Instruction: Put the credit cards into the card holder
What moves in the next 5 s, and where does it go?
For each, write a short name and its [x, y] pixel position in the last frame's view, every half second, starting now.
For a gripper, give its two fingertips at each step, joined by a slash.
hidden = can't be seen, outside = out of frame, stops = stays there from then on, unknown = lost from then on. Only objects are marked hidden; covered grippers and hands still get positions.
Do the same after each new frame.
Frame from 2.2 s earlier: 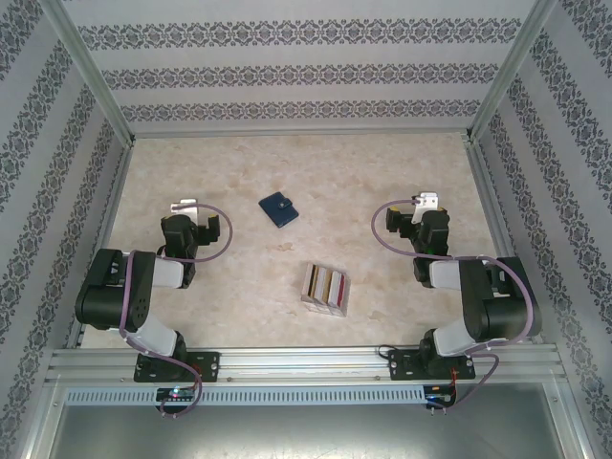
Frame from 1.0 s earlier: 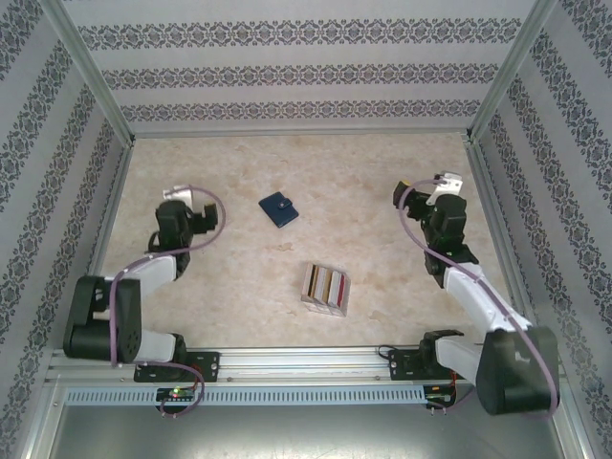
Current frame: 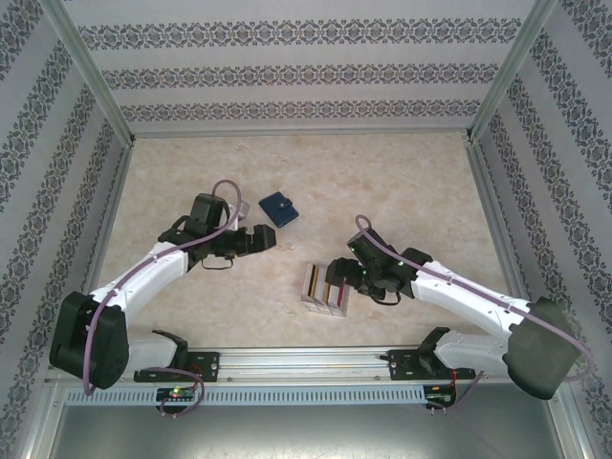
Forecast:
clear plastic card rack: [325, 289] [322, 288] [317, 285] [319, 283] [321, 282] [321, 282] [321, 282] [321, 282] [327, 266] [337, 239] [341, 225]
robot's left gripper: [252, 248]/[276, 241] [275, 283]/[293, 275] [294, 284]/[310, 274] [309, 260]/[323, 245] [249, 224]/[268, 207] [231, 238]/[254, 222] [230, 246]/[254, 232] [230, 248]/[253, 234] [220, 245]/[246, 229] [218, 248]/[243, 231] [222, 250]/[247, 232]
robot's right gripper: [332, 278]/[361, 288] [324, 278]/[344, 292] [316, 263]/[334, 279] [337, 240]/[359, 256] [311, 274]/[345, 284] [295, 269]/[328, 273] [300, 270]/[330, 270] [297, 270]/[327, 269] [317, 267]/[339, 262] [326, 238]/[343, 233] [320, 206]/[343, 202]

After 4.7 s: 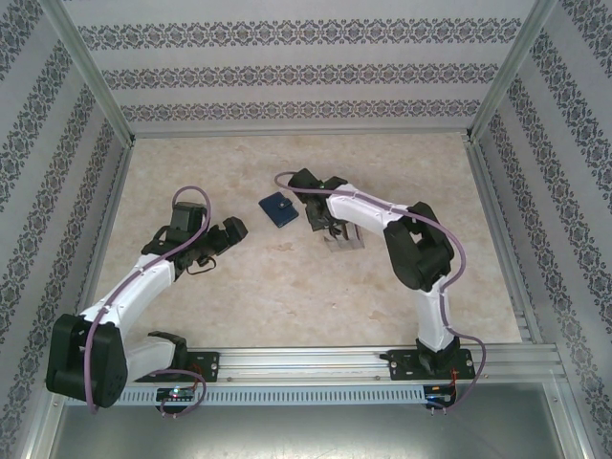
navy blue card holder wallet: [278, 209] [278, 209] [277, 213] [270, 232] [265, 251] [264, 264] [265, 263] [267, 261] [269, 260] [272, 262] [274, 264]
robot's left gripper: [218, 248]/[243, 232] [232, 237]/[257, 220] [261, 209]/[285, 198] [263, 209]/[279, 205] [245, 252]/[265, 249] [237, 264]/[253, 256] [247, 270]/[258, 264] [256, 260]/[256, 260] stops
robot's right gripper: [324, 221]/[341, 217] [322, 202]/[348, 199] [358, 214]/[387, 215] [364, 214]/[392, 216] [333, 225]/[358, 223] [285, 261]/[300, 261] [276, 268]/[284, 269] [273, 267]/[284, 269] [275, 258]/[289, 259] [271, 256]/[281, 256] [285, 256]/[285, 256]

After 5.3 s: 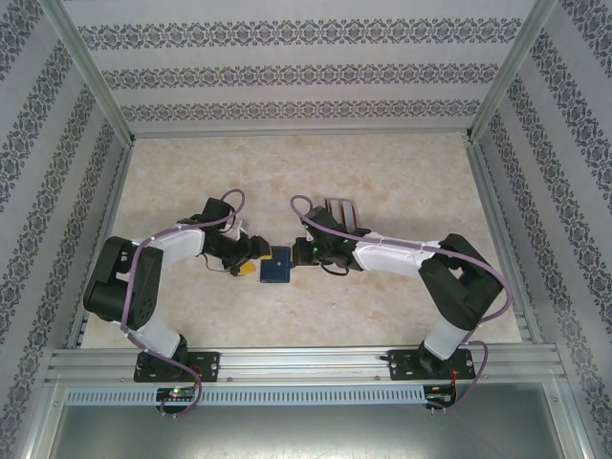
navy blue card holder wallet: [275, 265] [278, 263] [283, 262] [285, 262] [282, 262] [280, 263] [289, 263] [290, 265] [291, 267] stops
robot's left gripper: [256, 268]/[271, 257] [263, 268]/[282, 257] [264, 265]/[284, 253] [264, 264]/[285, 249] [265, 261]/[286, 246] [264, 255]/[280, 247] [258, 256]/[276, 248] [268, 248]/[275, 245] [273, 247]/[274, 246] [276, 249]/[276, 249] [276, 250]/[280, 247]
robot's right gripper: [295, 254]/[296, 254] [289, 245]/[289, 245] [285, 243]/[285, 243] [287, 243]/[287, 243] [289, 243]/[289, 243] [291, 242]/[291, 242] [306, 244]/[306, 244] [315, 250]/[315, 250] [309, 249]/[324, 252] [277, 263]/[291, 265] [278, 270]/[292, 272]

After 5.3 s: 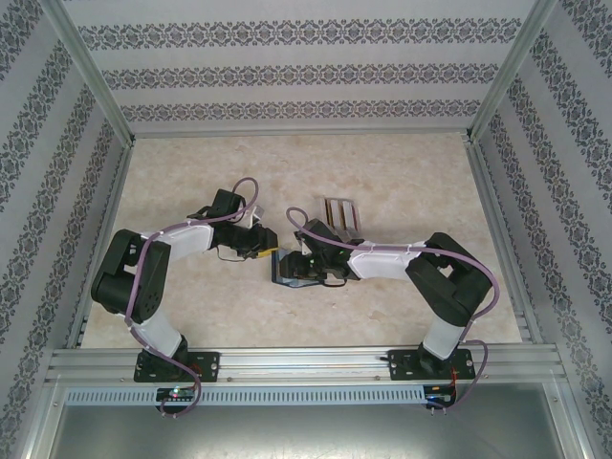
clear plastic card rack: [340, 218] [340, 218] [340, 218] [340, 218] [341, 218] [344, 218] [351, 218] [356, 217] [359, 217] stops
orange card with black stripe: [341, 214] hidden hidden hidden hidden hidden hidden hidden hidden [314, 254] [306, 282]
robot's left gripper: [275, 250]/[280, 247] [273, 252]/[274, 252] [272, 254]/[272, 254] [272, 254]/[272, 254] [272, 255]/[272, 254] [273, 252]/[273, 252] [273, 252]/[274, 252] [273, 252]/[274, 252] [273, 254]/[275, 253] [264, 257]/[274, 252] [264, 263]/[276, 256]
robot's right gripper: [282, 271]/[295, 273] [288, 270]/[299, 271] [308, 265]/[325, 266] [319, 222]/[340, 221] [319, 211]/[343, 207] [332, 210]/[354, 204] [339, 210]/[358, 203] [346, 204]/[349, 203] [345, 204]/[345, 204] [315, 248]/[315, 248] [308, 274]/[308, 274]

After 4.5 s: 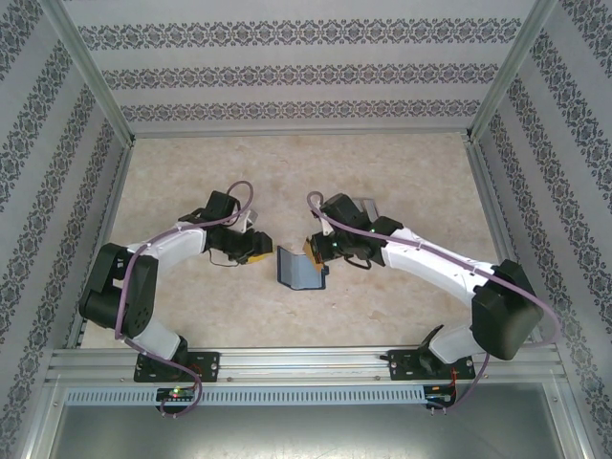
navy blue card holder wallet: [301, 270] [301, 269] [293, 269] [291, 267] [293, 269] [294, 270] [292, 266] [290, 262] [288, 260] stops
orange card with black stripe: [314, 254] [306, 282] [298, 280] [302, 274] [301, 269] [300, 268] [296, 265] [292, 263] [289, 262] [286, 262] [283, 262]
robot's left gripper: [264, 256]/[274, 252] [264, 263]/[276, 257] [267, 263]/[276, 259] [269, 264]/[269, 264] [269, 270]/[269, 269] [270, 270]/[270, 270] [268, 271]/[275, 267] [268, 270]/[269, 270] [265, 270]/[275, 265] [260, 270]/[262, 269] [259, 270]/[265, 267]
robot's right gripper: [315, 247]/[315, 247] [308, 274]/[308, 274] [300, 273]/[300, 273] [308, 266]/[308, 266] [308, 264]/[308, 265] [306, 262]/[307, 263] [300, 260]/[300, 260] [297, 257]/[297, 258] [294, 255]/[294, 256] [291, 257]/[291, 257] [288, 256]/[288, 256]

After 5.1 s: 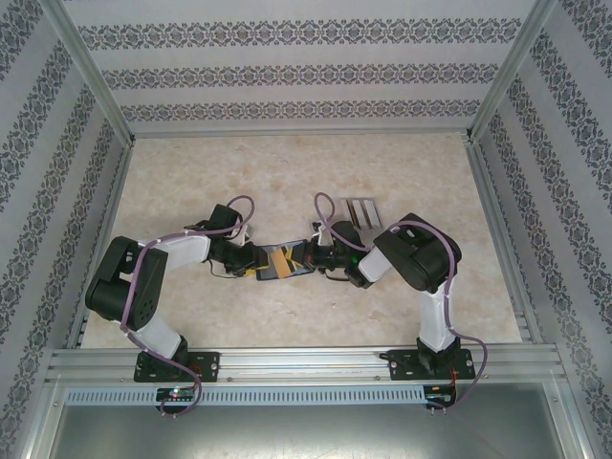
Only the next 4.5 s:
navy blue card holder wallet: [283, 260] [279, 261] [279, 261] [277, 260] [276, 258] [278, 259] [282, 260] [288, 261] [299, 262] [306, 261]
orange card with black stripe: [282, 262] [277, 261] [277, 261] [272, 260] [268, 259] [271, 260] [275, 263] [282, 265] [293, 266] [300, 266]
robot's left gripper: [259, 270]/[267, 266] [247, 269]/[250, 268] [249, 269]/[249, 269] [250, 269]/[250, 269] [251, 269]/[251, 269] [251, 269]/[252, 269] [252, 268]/[252, 268] [252, 268]/[256, 266] [266, 273]/[267, 272] [279, 278]/[280, 278]
robot's right gripper: [287, 256]/[287, 256] [279, 253]/[281, 255] [282, 254]/[282, 254] [276, 254]/[276, 254] [271, 252]/[272, 252] [273, 253]/[276, 255] [278, 256]/[282, 258] [285, 257]/[290, 258] [293, 256]/[301, 257] [302, 257]/[309, 257]

